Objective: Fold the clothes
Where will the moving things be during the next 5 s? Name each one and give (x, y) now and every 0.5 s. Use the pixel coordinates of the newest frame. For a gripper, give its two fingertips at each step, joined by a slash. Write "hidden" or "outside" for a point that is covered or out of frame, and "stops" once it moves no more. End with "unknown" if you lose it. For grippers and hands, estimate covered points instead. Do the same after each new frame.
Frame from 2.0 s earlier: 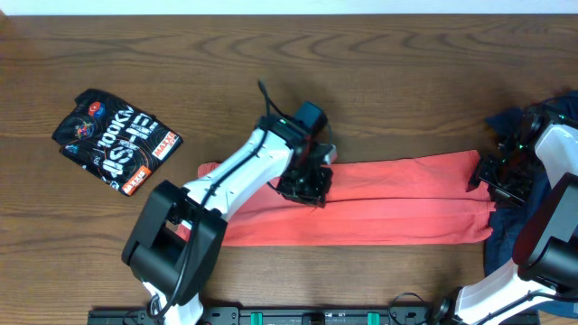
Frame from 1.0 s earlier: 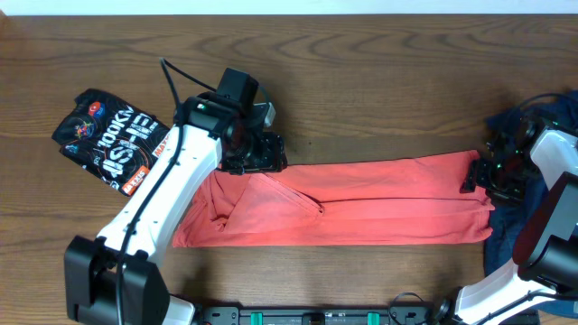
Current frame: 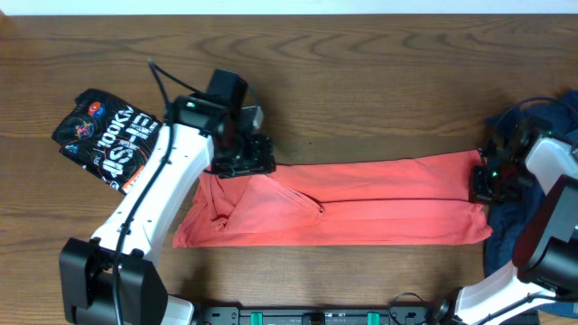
red t-shirt: (336, 202) (333, 199) (312, 202) (308, 203) stops
robot's left gripper: (248, 171)/(274, 168) (234, 171)/(259, 166) (234, 171)/(260, 166) (234, 171)/(260, 166) (233, 172)/(260, 167) (225, 177)/(255, 171) stops
robot's right gripper: (474, 200)/(474, 200) (459, 172)/(459, 172) (391, 180)/(391, 180) (362, 192)/(362, 192) (331, 191)/(356, 186) (340, 199)/(369, 193) (344, 202)/(355, 201) (337, 195)/(349, 194) (335, 185)/(347, 184) (336, 186)/(348, 185) (341, 190)/(345, 189)

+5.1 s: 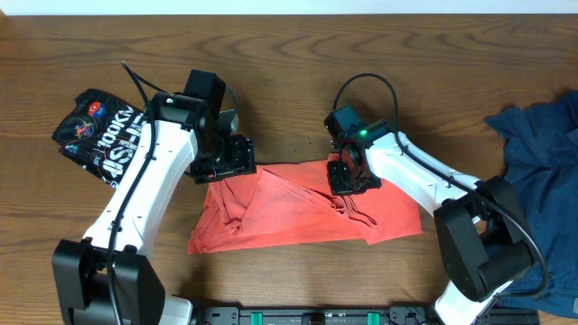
red t-shirt: (306, 203) (306, 202) (305, 200) (305, 200) (305, 200) (305, 200) (305, 200) (295, 198) (279, 195) (263, 191) (266, 190)
robot's left gripper: (224, 177)/(255, 171) (224, 177)/(255, 171) (224, 177)/(255, 171) (224, 177)/(255, 171) (224, 177)/(255, 171) (212, 182)/(251, 176) (190, 208)/(232, 201) (213, 214)/(237, 212) (213, 207)/(215, 207) (165, 186)/(166, 186) (264, 174)/(268, 174)
robot's right gripper: (343, 189)/(343, 189) (335, 178)/(335, 178) (326, 185)/(332, 184) (358, 195)/(361, 195) (340, 222)/(341, 221) (337, 228)/(339, 228) (379, 180)/(393, 181) (381, 180)/(394, 180) (385, 178)/(399, 178) (408, 170)/(426, 173) (406, 175)/(422, 177)

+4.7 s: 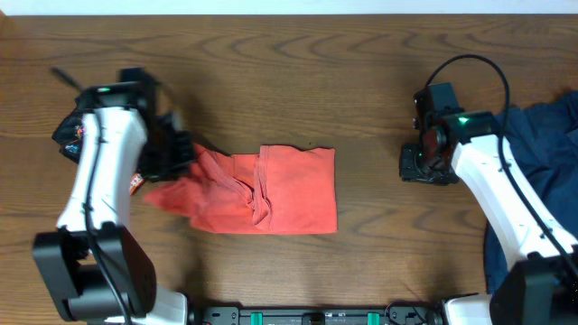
red t-shirt: (256, 190) (272, 190) (287, 190) (290, 190) (289, 194) (289, 203) (288, 206) (285, 209) (291, 203) (301, 202) (301, 202)
robot's left gripper: (196, 175)/(197, 175) (295, 184)/(300, 185) (306, 187)/(335, 190) (237, 117)/(268, 111) (241, 172)/(270, 165) (237, 211)/(261, 207) (232, 197)/(263, 190) (232, 196)/(263, 189) (231, 197)/(262, 190) (235, 214)/(263, 208) (233, 205)/(263, 199)
robot's right gripper: (407, 174)/(423, 176) (406, 175)/(422, 177) (399, 174)/(417, 175) (322, 162)/(333, 156) (309, 216)/(314, 214) (359, 188)/(367, 186) (316, 222)/(322, 216) (296, 229)/(304, 222) (359, 185)/(362, 184) (381, 187)/(392, 186) (316, 180)/(328, 174)

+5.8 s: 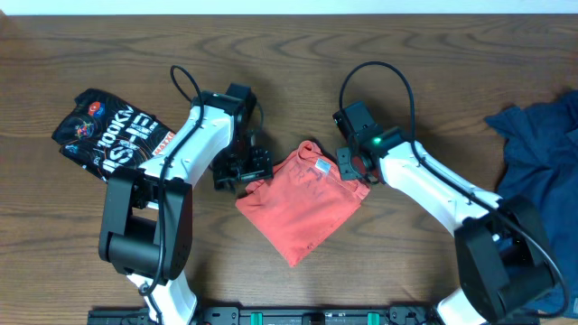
red t-shirt: (301, 202) (301, 202) (304, 205) (276, 178) (180, 134) (116, 142) (114, 142) stops
robot's left gripper: (237, 191)/(269, 184) (265, 160)/(299, 163) (299, 181)/(308, 182) (289, 165)/(289, 165) (133, 98)/(134, 97) (48, 145)/(72, 114) (162, 131)/(196, 114) (194, 198)/(235, 188) (184, 192)/(228, 193) (171, 201)/(220, 208) (171, 201)/(220, 208)
robot's right gripper: (348, 165)/(362, 162) (357, 185)/(372, 184) (356, 185)/(371, 184) (358, 186)/(373, 185) (364, 186)/(379, 186) (364, 186)/(380, 185) (344, 139)/(378, 146) (406, 197)/(448, 216) (438, 181)/(489, 190) (453, 222)/(507, 233) (449, 229)/(503, 240)

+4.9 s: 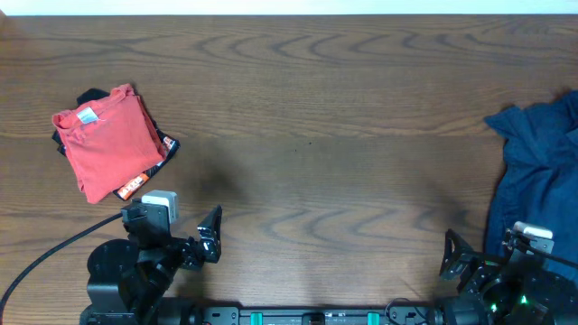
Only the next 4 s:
robot's left gripper: (171, 201)/(220, 208) (172, 202)/(220, 208) (172, 202)/(220, 208) (172, 202)/(220, 208) (172, 202)/(220, 208) (163, 203)/(213, 211) (169, 178)/(218, 187) stops
robot's right gripper: (450, 231)/(503, 243) (435, 187)/(488, 190) (414, 183)/(463, 180) stops

